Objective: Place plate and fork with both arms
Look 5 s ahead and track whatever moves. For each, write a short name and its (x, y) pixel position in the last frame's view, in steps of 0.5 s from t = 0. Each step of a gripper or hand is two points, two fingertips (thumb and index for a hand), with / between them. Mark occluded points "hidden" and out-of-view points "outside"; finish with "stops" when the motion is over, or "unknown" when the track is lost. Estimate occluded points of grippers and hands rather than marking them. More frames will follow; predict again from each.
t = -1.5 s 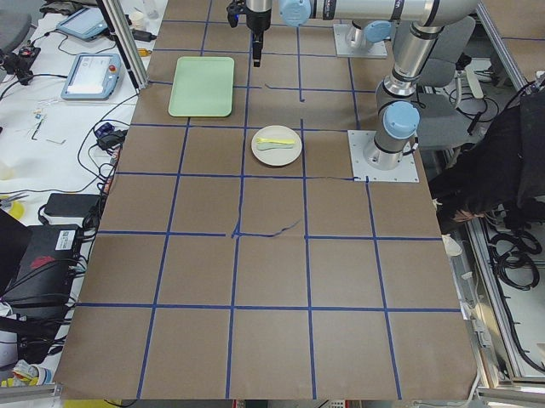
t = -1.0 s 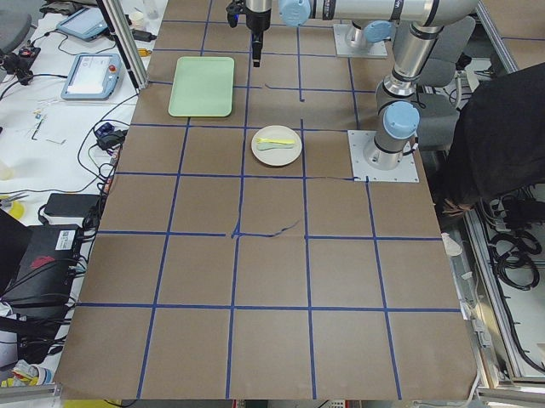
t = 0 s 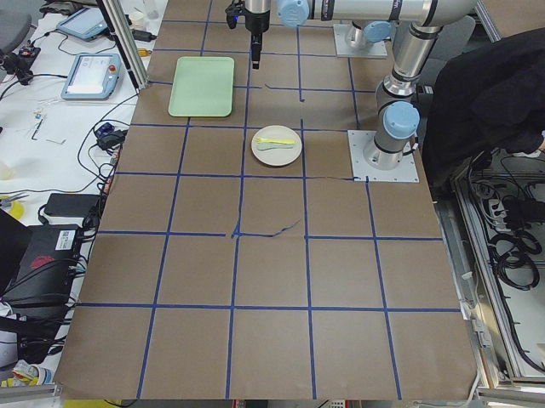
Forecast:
round white plate: (277, 145) (277, 145) (277, 145) (277, 145) (277, 145) (277, 145) (270, 141) (259, 134) (223, 105) (195, 82) (197, 82)
yellow fork: (275, 140) (275, 140) (275, 140) (275, 140) (275, 140) (275, 140) (270, 137) (263, 133) hidden hidden hidden
pale green spoon: (274, 146) (274, 146) (274, 146) (274, 146) (274, 146) (274, 146) (268, 143) (261, 139) hidden hidden hidden
hand on the left: outside outside (526, 98)/(537, 114) (483, 96)/(494, 109) (475, 74)/(481, 87) (467, 52)/(469, 63) (463, 43)/(467, 54) stops
hand on the right: outside outside outside (456, 145)/(459, 153) (457, 103)/(456, 113) (459, 59)/(454, 71) (462, 48)/(455, 60) (465, 48)/(458, 58) stops
robot's left gripper: (256, 70)/(257, 54) (256, 70)/(257, 54) (256, 76)/(257, 61) (259, 134)/(259, 118) (273, 168)/(273, 152) (277, 170)/(277, 162) (276, 167)/(276, 166) (260, 150)/(260, 149) (222, 116)/(222, 115) (196, 101)/(196, 100) (198, 100)/(198, 99)

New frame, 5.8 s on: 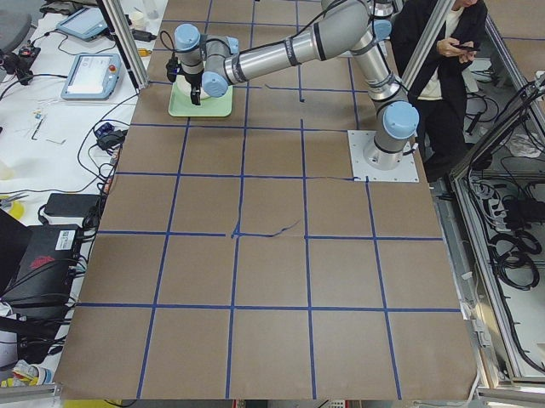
hand on the right: (467, 45)/(461, 59) (465, 45)/(458, 58) (464, 45)/(455, 56) (466, 61)/(460, 69) (469, 79)/(468, 86) (470, 88)/(470, 96) (471, 96)/(472, 105) (472, 105)/(473, 113) (470, 105)/(471, 114) (469, 104)/(469, 113) (466, 102)/(466, 109)
robot's left gripper: (200, 105)/(202, 87) (228, 83)/(230, 66) (254, 66)/(254, 48) stops
robot's right gripper: (258, 2)/outside (258, 2)/outside (258, 2)/outside (254, 6)/outside (226, 40)/(228, 28) (216, 66)/(217, 55) (209, 76)/(211, 68) (210, 79)/(211, 75) (209, 82)/(210, 78) stops

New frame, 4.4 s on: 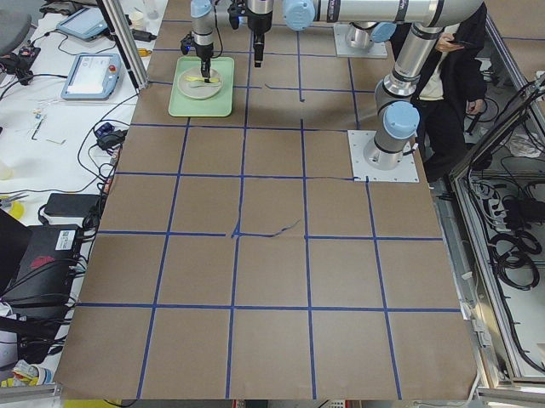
yellow fork: (202, 80) (202, 79) (200, 70) (197, 61) (200, 60) (206, 62) stops
robot's right gripper: (208, 83)/(209, 79) (208, 83)/(209, 80) (207, 80)/(207, 77) (204, 66)/(204, 64) (208, 59)/(208, 57) (214, 65)/(214, 62) (215, 60)/(215, 52) (236, 12)/(235, 1) outside outside outside

